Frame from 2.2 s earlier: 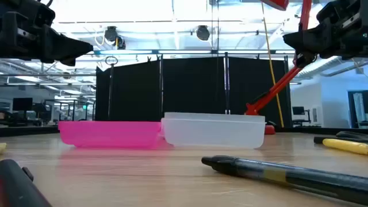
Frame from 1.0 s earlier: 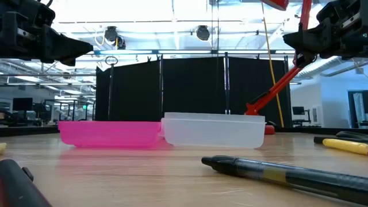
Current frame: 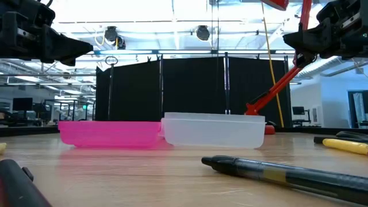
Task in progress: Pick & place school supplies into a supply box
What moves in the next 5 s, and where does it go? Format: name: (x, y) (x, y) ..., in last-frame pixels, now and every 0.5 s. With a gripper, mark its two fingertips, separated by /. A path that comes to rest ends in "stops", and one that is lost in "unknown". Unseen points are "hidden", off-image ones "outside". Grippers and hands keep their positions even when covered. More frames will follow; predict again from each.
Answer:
robot's left gripper: (93, 49)/(90, 47) (93, 49)/(90, 47) (93, 49)/(90, 47) (93, 49)/(90, 47) (93, 49)/(90, 47) (93, 49)/(90, 47) (93, 49)/(90, 47) (93, 49)/(90, 47) (90, 31)/(87, 27) (109, 27)/(110, 22) (55, 29)/(60, 28)

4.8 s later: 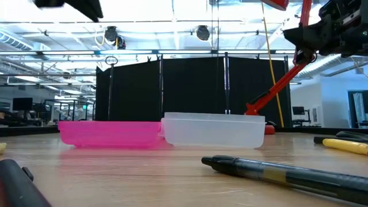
reddish pen: hidden hidden hidden hidden hidden hidden hidden (47, 79) (128, 92) (198, 105) (194, 110)
robot's left gripper: (97, 23)/(101, 19) outside outside/(17, 93) outside/(8, 132) outside outside (8, 126)/(10, 126) (92, 72)/(95, 71) (204, 65)/(206, 64) (210, 104)/(212, 103) (192, 113)/(194, 112)

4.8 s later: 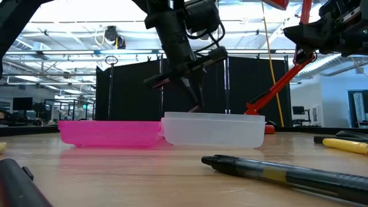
robot's left gripper: (198, 109)/(200, 108) (188, 125)/(190, 124) (196, 140)/(202, 138) (191, 117)/(210, 110) (181, 111)/(200, 106) (192, 108)/(198, 107) (189, 110)/(201, 106) (192, 96)/(198, 94) (151, 8)/(151, 8) (108, 21)/(108, 21) (85, 24)/(85, 24)

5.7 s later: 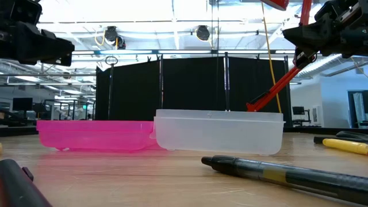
robot's left gripper: (73, 48)/(72, 47) (85, 53)/(84, 52) (87, 49)/(85, 49) (63, 9)/(63, 9) (70, 35)/(68, 35) (73, 38)/(71, 38) (74, 23)/(72, 23) (74, 24)/(72, 23) (74, 24)/(72, 23) (78, 34)/(76, 33) (78, 34)/(77, 34)
robot's right gripper: (284, 41)/(284, 41) (284, 41)/(284, 41) (284, 41)/(284, 41) (284, 41)/(284, 41) (285, 31)/(285, 31) outside (258, 17)/(258, 17) (316, 44)/(316, 44) (323, 103)/(336, 100) (324, 122)/(340, 121) (331, 121)/(350, 122)

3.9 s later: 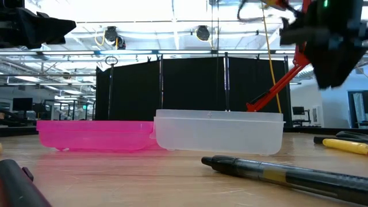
black pen with clip: (347, 139) (347, 139) (347, 139) (348, 139) (350, 140) (348, 140) (331, 124) (279, 73) (221, 79) (206, 102) hidden
robot's left gripper: (74, 24)/(72, 23) (77, 31)/(75, 31) (78, 34)/(77, 34) (78, 34)/(76, 34) (78, 34)/(76, 34) (78, 34)/(76, 34) (79, 36)/(77, 36) (79, 37)/(77, 36) (83, 41)/(81, 41) (84, 45)/(83, 44) (84, 44)/(83, 44)
robot's right gripper: (325, 90)/(336, 88) (327, 125)/(342, 124) (330, 121)/(348, 122) (339, 133)/(357, 133) (349, 153)/(363, 152) (361, 165)/(365, 164) (323, 127)/(327, 128) (263, 72)/(266, 76) (209, 80)/(212, 82) (198, 98)/(201, 100) (201, 113)/(204, 114)

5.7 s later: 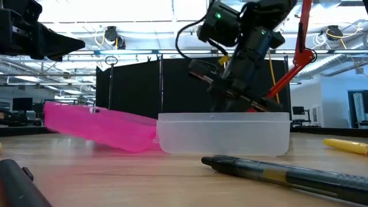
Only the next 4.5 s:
robot's left gripper: (84, 45)/(83, 44) (84, 45)/(83, 44) (84, 44)/(83, 44) (84, 45)/(83, 44) (84, 37)/(83, 37) (85, 32)/(84, 31) (86, 36)/(86, 34) (87, 68)/(87, 65) (107, 32)/(108, 28) (75, 31)/(79, 29)
robot's right gripper: (206, 130)/(209, 132) (208, 137)/(217, 142) (206, 128)/(217, 134) (200, 104)/(210, 109) (203, 27)/(206, 32) (232, 56)/(232, 56) (257, 37)/(256, 37) (263, 39)/(263, 39) (274, 36)/(274, 36) (280, 42)/(280, 42)

